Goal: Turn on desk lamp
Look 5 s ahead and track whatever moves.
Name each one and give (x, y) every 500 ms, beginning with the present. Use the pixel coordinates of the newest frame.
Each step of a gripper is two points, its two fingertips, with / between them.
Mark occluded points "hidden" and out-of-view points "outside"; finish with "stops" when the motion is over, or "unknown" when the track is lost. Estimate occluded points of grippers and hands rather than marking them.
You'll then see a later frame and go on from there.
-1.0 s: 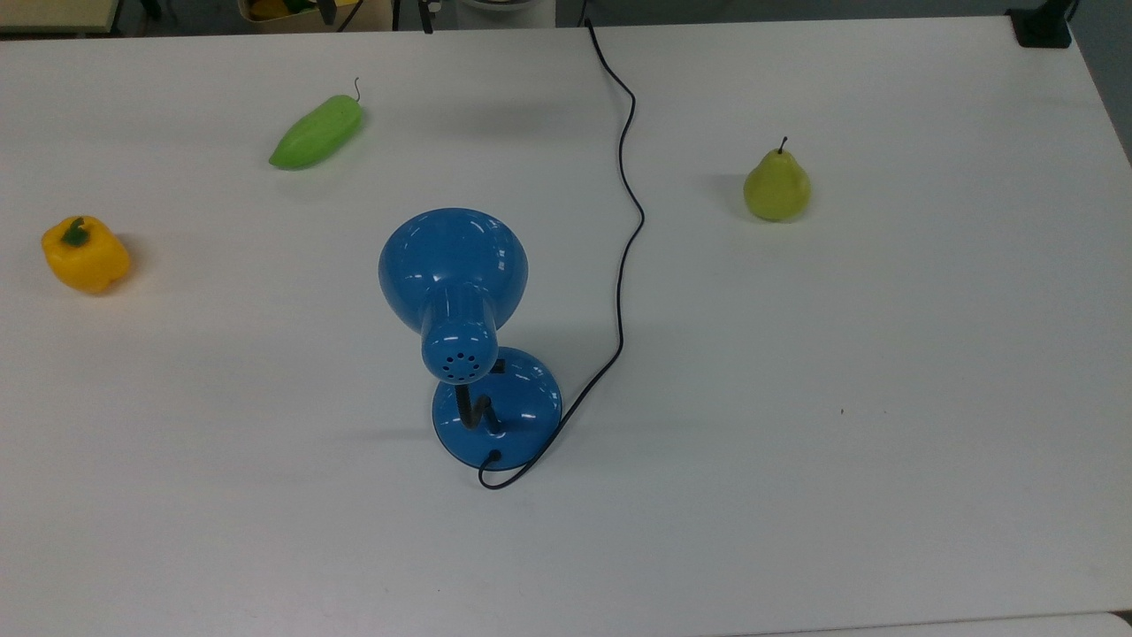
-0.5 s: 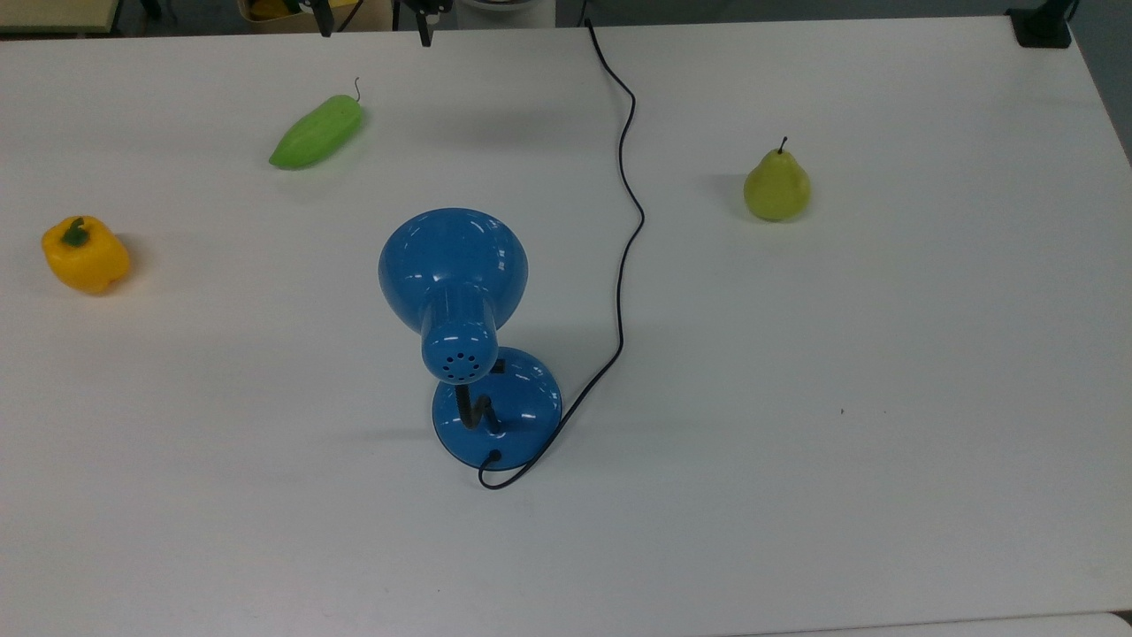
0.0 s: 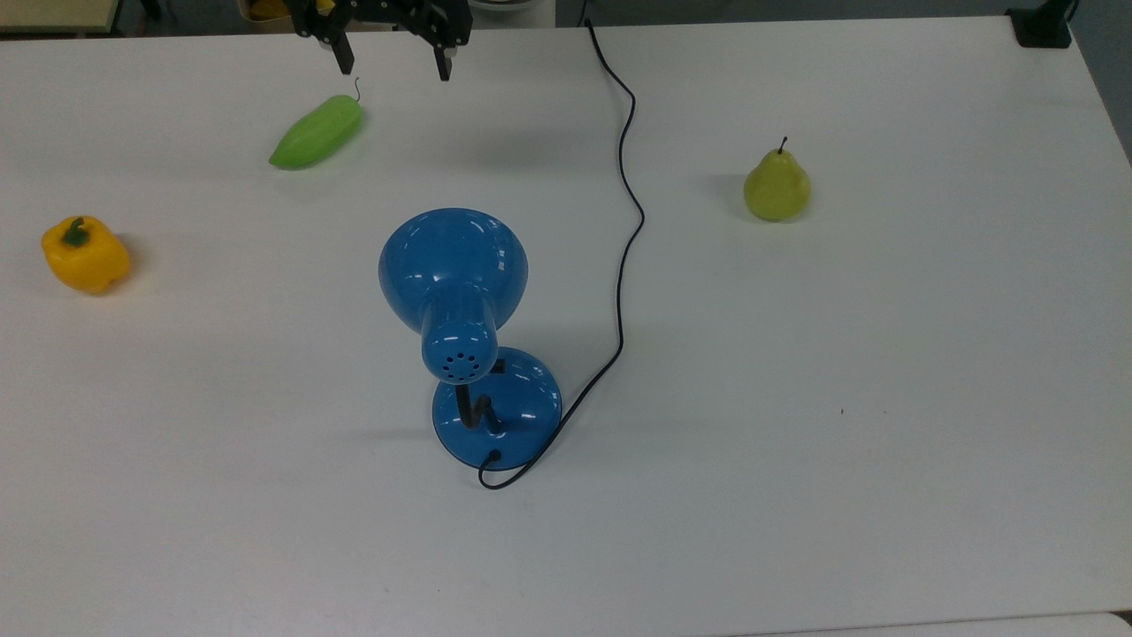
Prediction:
gripper: (355, 75)/(441, 78) (388, 124)/(419, 124) (429, 206)/(430, 206) (448, 252)/(448, 252) (475, 312)/(475, 312) (491, 344)/(491, 344) (499, 362)/(499, 362) (496, 368)/(497, 368) (503, 359)/(504, 359) stops

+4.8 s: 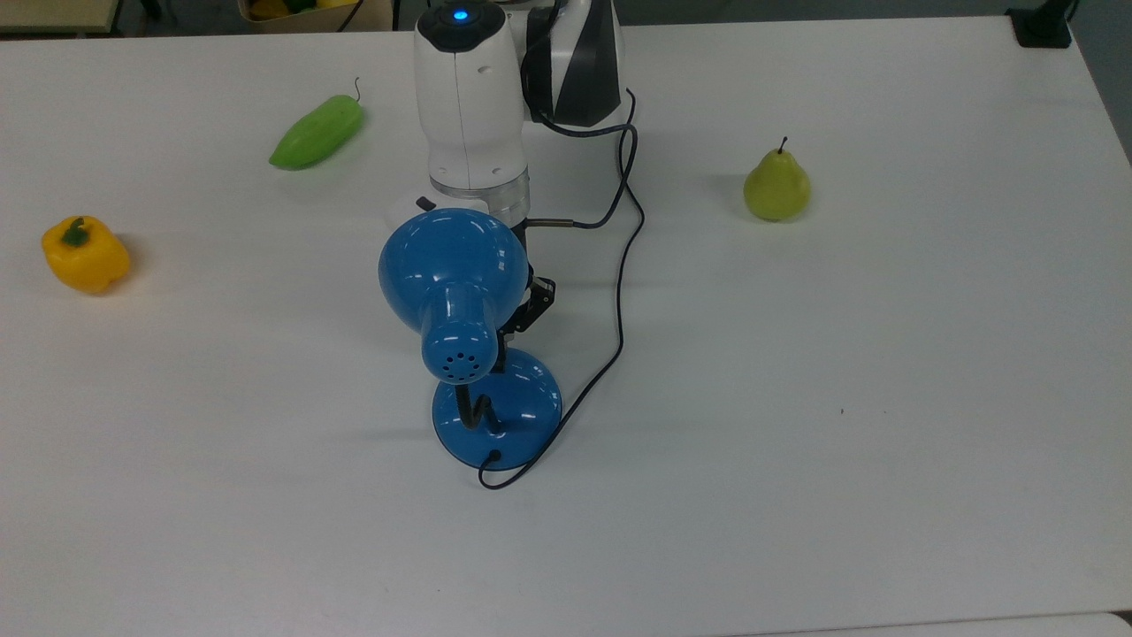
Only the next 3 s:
gripper: (504, 355)/(505, 355) (508, 363)/(509, 363) (509, 368)/(510, 368) (510, 376)/(511, 376) (511, 382)/(511, 382) (507, 348)/(507, 348) (489, 207)/(515, 207)

